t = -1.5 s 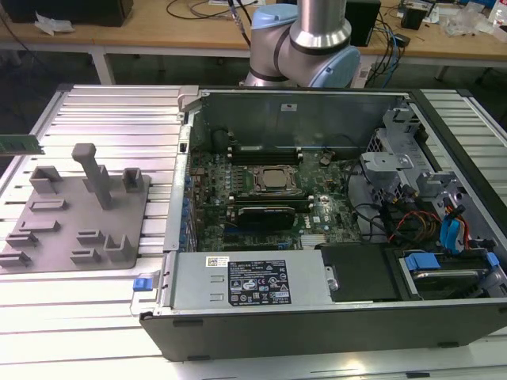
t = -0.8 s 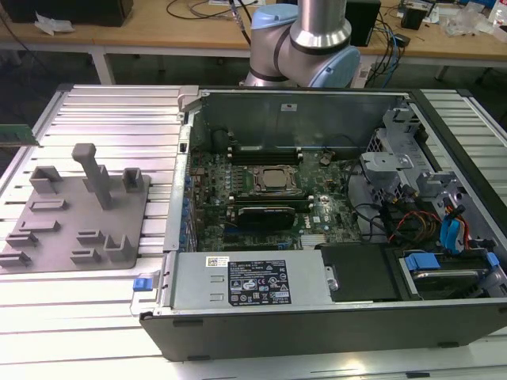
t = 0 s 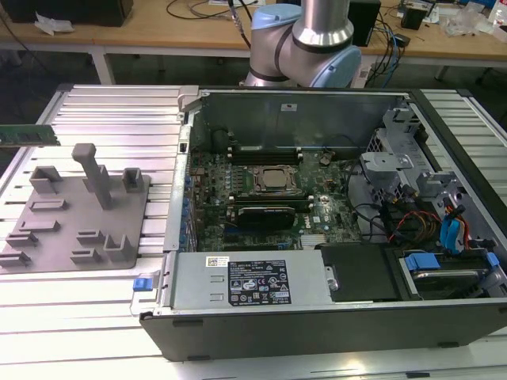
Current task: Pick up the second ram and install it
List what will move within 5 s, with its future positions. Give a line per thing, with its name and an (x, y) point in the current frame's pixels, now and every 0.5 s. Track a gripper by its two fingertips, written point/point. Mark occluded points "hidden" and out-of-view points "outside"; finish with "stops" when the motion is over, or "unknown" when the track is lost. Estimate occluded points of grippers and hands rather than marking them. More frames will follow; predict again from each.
green RAM stick: (24, 135) (40, 136) (57, 136) (73, 136) (89, 136) (111, 136) (133, 137) (160, 138) (190, 139) (221, 140) (239, 141)
gripper: outside (11, 152)/(11, 152) (34, 152)/(34, 152) (61, 151)/(61, 151) (83, 151)/(83, 151) (105, 151)/(105, 151) (123, 151)/(123, 151) (144, 151)/(144, 151) (178, 151)/(178, 151) (209, 152)/(209, 152) (229, 153)/(229, 153)

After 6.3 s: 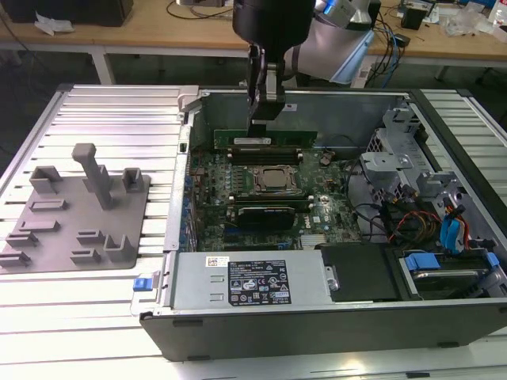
green RAM stick: (265, 139) (267, 141) (268, 143) (270, 146) (275, 149) (275, 152) (274, 155) (274, 156) (274, 159) (275, 163) (275, 168)
gripper: (253, 150)/(253, 150) (256, 150)/(256, 150) (256, 150)/(256, 150) (258, 155)/(258, 155) (264, 159)/(264, 159) (264, 160)/(264, 160) (263, 163)/(263, 163) (263, 164)/(263, 164) (262, 167)/(262, 167) (261, 173)/(261, 173) (262, 178)/(262, 178)

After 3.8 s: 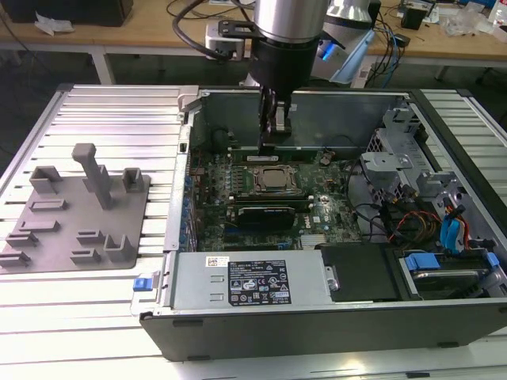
green RAM stick: (274, 157) (274, 161) (275, 166) (275, 171) (276, 175) stops
gripper: (262, 166)/(262, 166) (261, 171)/(261, 171) (262, 176)/(262, 176) (262, 182)/(262, 182) (265, 185)/(265, 185) stops

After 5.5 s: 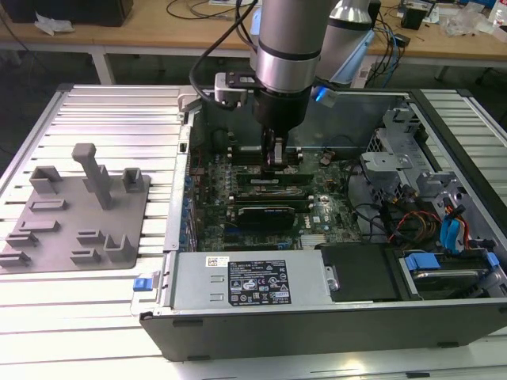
green RAM stick: (275, 180) (275, 181) (274, 183) (274, 184) (274, 187) (273, 189) stops
gripper: (264, 187)/(264, 187) (264, 188)/(264, 188) (264, 190)/(264, 190) (264, 192)/(264, 192) (264, 194)/(264, 194) (263, 197)/(263, 197) stops

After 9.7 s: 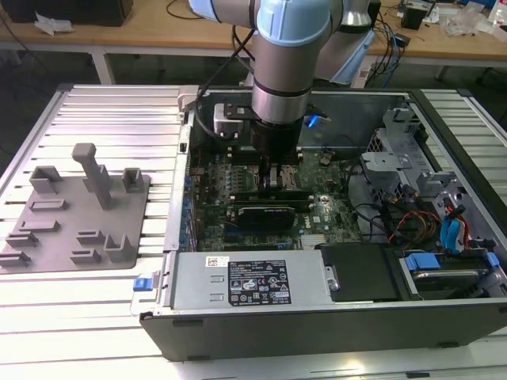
gripper: (262, 203)/(262, 206) (263, 194)/(263, 197) (273, 194)/(274, 197) (277, 194)/(277, 196) (278, 195)/(278, 195) (279, 195)/(279, 195) (277, 195)/(277, 195) (277, 195)/(277, 195) (277, 196)/(277, 196) (279, 196)/(279, 196) (285, 195)/(285, 195)

